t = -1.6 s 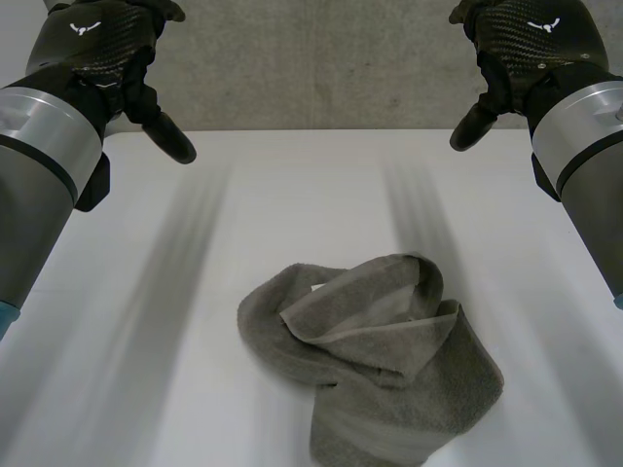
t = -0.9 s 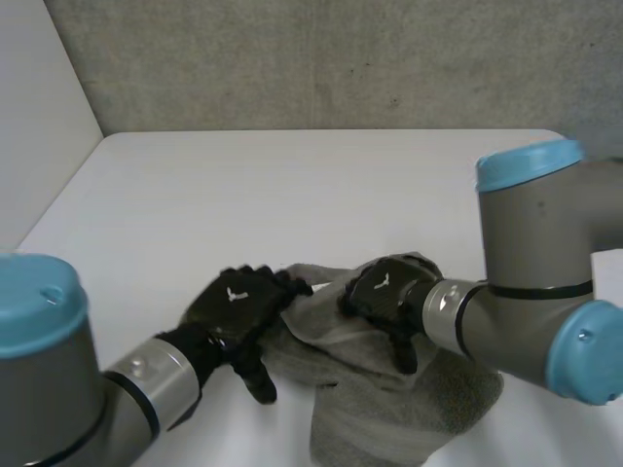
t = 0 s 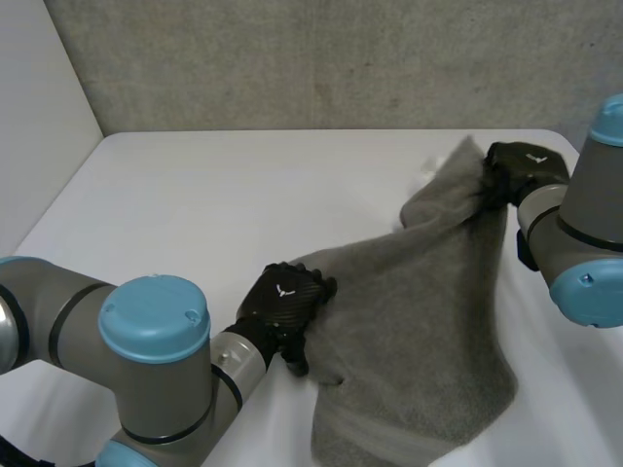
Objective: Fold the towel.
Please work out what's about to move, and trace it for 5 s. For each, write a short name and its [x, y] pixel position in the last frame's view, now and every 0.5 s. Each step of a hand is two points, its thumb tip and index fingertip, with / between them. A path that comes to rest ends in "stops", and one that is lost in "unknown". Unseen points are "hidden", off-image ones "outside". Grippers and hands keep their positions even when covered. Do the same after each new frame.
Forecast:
gray towel: [414, 324] [417, 322] [401, 310] [307, 262] [297, 263] [291, 263] [289, 263] [299, 260] [320, 252] [341, 244] [346, 209]
left hand: [301, 371]/[332, 289] [312, 401]/[354, 335] [300, 392]/[346, 342] [200, 224]/[221, 195] [182, 240]/[200, 151] [224, 314]/[246, 233] [256, 343]/[275, 271] [264, 321]/[277, 260] [251, 286]/[261, 238] [239, 250]/[245, 215] [174, 179]/[182, 146]
right hand: [488, 203]/[486, 180] [511, 204]/[508, 179] [520, 209]/[517, 182] [468, 229]/[466, 199] [454, 295]/[436, 224] [443, 291]/[418, 242] [440, 290]/[409, 249] [447, 278]/[415, 237] [458, 247]/[432, 214] [468, 216]/[449, 190] [475, 157]/[461, 132]

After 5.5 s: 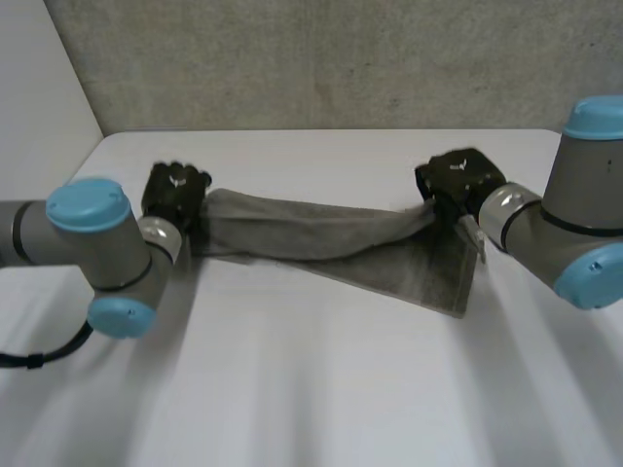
gray towel: [341, 243] [316, 113] [311, 160] [305, 208] [312, 231] [330, 199] [317, 76] [318, 140] [319, 203] [320, 253] [318, 246]
left hand: [199, 232]/[205, 200] [144, 64]/[149, 24] [149, 156]/[162, 109] [154, 248]/[174, 194] [150, 245]/[160, 213] [128, 163]/[130, 141] [139, 35]/[136, 15] [140, 112]/[142, 92] [141, 189]/[149, 169] [146, 246]/[160, 221] [167, 223]/[185, 175]
right hand: [444, 220]/[426, 198] [452, 97]/[429, 57] [450, 152]/[427, 118] [449, 207]/[425, 178] [458, 216]/[432, 192] [490, 189]/[456, 164] outside outside outside [480, 252]/[447, 228] [463, 225]/[428, 184]

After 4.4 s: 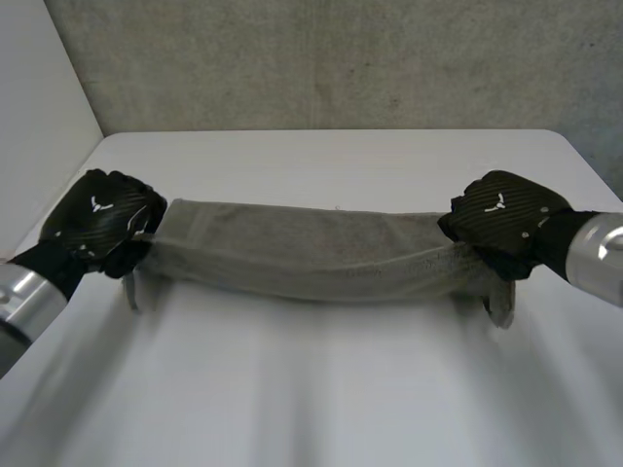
gray towel: [320, 254] [319, 248] [317, 242] [317, 234] [317, 241] [318, 241] [314, 240] [311, 239] stops
left hand: [142, 251]/[155, 231] [163, 228]/[180, 185] [184, 205]/[205, 139] [175, 182]/[190, 110] [168, 195]/[189, 135] [162, 191]/[181, 134] [160, 202]/[187, 147] [158, 222]/[184, 161] [157, 243]/[177, 174] [136, 244]/[150, 172] [135, 243]/[150, 168]
right hand: [483, 258]/[451, 236] [466, 230]/[432, 193] [450, 203]/[414, 150] [473, 192]/[428, 142] [465, 202]/[411, 161] [501, 176]/[469, 136] [480, 217]/[436, 158] [474, 253]/[432, 190] [475, 284]/[442, 220] [509, 279]/[475, 216] [497, 261]/[469, 194]

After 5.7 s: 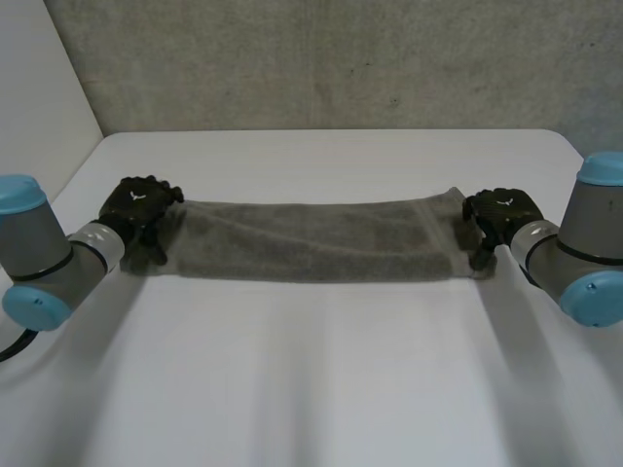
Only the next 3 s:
gray towel: [309, 240] [311, 240] [343, 243] [353, 246] [332, 250] [315, 252] [313, 251]
left hand: [162, 261]/[181, 199] [151, 262]/[166, 202] [142, 250]/[159, 187] [163, 249]/[181, 182] [229, 264]/[248, 196] [274, 273]/[289, 205] [246, 262]/[243, 198]
right hand: [477, 265]/[466, 215] [475, 259]/[467, 235] [455, 197]/[443, 173] [437, 184]/[419, 155] [422, 246]/[397, 203] [409, 296]/[379, 244] [404, 299]/[376, 255]

